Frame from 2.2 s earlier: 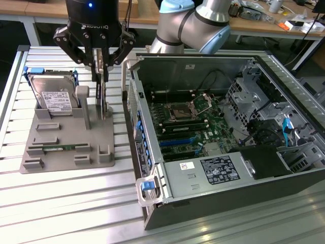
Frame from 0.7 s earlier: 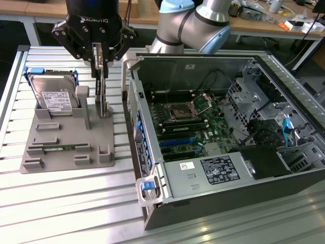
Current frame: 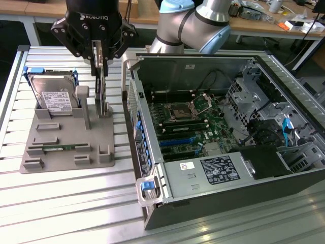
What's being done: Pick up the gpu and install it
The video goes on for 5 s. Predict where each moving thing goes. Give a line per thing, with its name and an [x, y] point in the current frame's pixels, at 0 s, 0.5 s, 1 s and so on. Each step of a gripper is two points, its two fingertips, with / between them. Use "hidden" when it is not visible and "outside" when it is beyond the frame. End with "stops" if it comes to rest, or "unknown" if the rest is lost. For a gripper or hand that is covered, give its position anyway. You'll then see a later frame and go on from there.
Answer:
graphics card: [101, 84] [101, 83] [101, 82] [100, 81] [100, 80] [100, 79] [100, 78] [100, 77] [100, 76] stops
gripper: [105, 74]/[96, 74] [104, 73]/[96, 73] [104, 72]/[96, 72] [104, 70]/[96, 70] [104, 69]/[96, 69] [104, 69]/[96, 69] [104, 66]/[96, 66] [104, 65]/[95, 65] [104, 65]/[95, 65] stops

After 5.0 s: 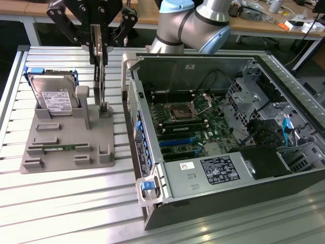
graphics card: [100, 73] [99, 72] [99, 70] [99, 69] [99, 68] [99, 66] [98, 64] [98, 62] [100, 60] [104, 59] [109, 59]
gripper: [104, 62]/[95, 62] [104, 61]/[95, 60] [104, 59]/[95, 59] [104, 58]/[95, 58] [104, 57]/[95, 57] [104, 55]/[95, 55] [104, 53]/[94, 53] [103, 50]/[94, 50] [103, 49]/[94, 48] [110, 49]/[100, 48] [114, 49]/[105, 48]

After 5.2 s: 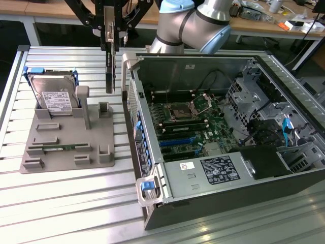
graphics card: [110, 59] [112, 59] [114, 59] [116, 59] [118, 59] [119, 59] [121, 59] [122, 59] [124, 59] stops
gripper: [115, 49]/[106, 48] [117, 49]/[108, 48] [119, 49]/[110, 48] [121, 49]/[112, 48] [123, 49]/[114, 49] [124, 49]/[115, 49] [126, 49]/[117, 49] [127, 49]/[118, 49] [127, 49]/[118, 49] stops

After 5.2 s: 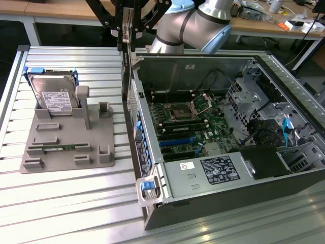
graphics card: [126, 59] [128, 59] [131, 59] [133, 59] [135, 59] [137, 59] [139, 59] [141, 59] [142, 59] [144, 60] [145, 60]
gripper: [131, 49]/[122, 49] [133, 49]/[124, 49] [136, 49]/[127, 49] [138, 49]/[129, 49] [139, 49]/[130, 49] [141, 49]/[133, 49] [143, 49]/[134, 49] [145, 49]/[136, 49] [146, 49]/[138, 49] [148, 49]/[140, 49] [149, 49]/[141, 49]

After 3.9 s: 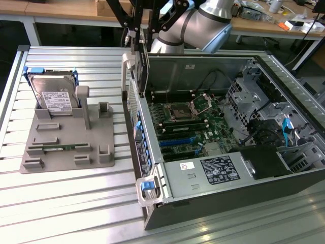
graphics card: [142, 59] [144, 60] [145, 60] [146, 60] [148, 60] [149, 60] [150, 60] [152, 60] [154, 60] [157, 60] [159, 60]
gripper: [146, 49]/[138, 49] [148, 49]/[139, 49] [149, 49]/[140, 49] [151, 49]/[142, 49] [152, 49]/[144, 49] [153, 49]/[144, 49] [155, 50]/[147, 49] [157, 50]/[148, 49] [158, 50]/[150, 49] [162, 50]/[154, 49] [164, 50]/[156, 49]

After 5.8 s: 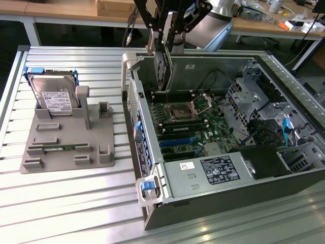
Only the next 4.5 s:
graphics card: [162, 60] [164, 61] [165, 61] [166, 61] [168, 61] [169, 61] [171, 62] [172, 62] stops
gripper: [166, 50]/[159, 49] [168, 50]/[160, 49] [170, 50]/[162, 49] [172, 50]/[164, 49] [173, 50]/[165, 49] [175, 50]/[167, 49] [176, 50]/[168, 49] [178, 50]/[170, 49] stops

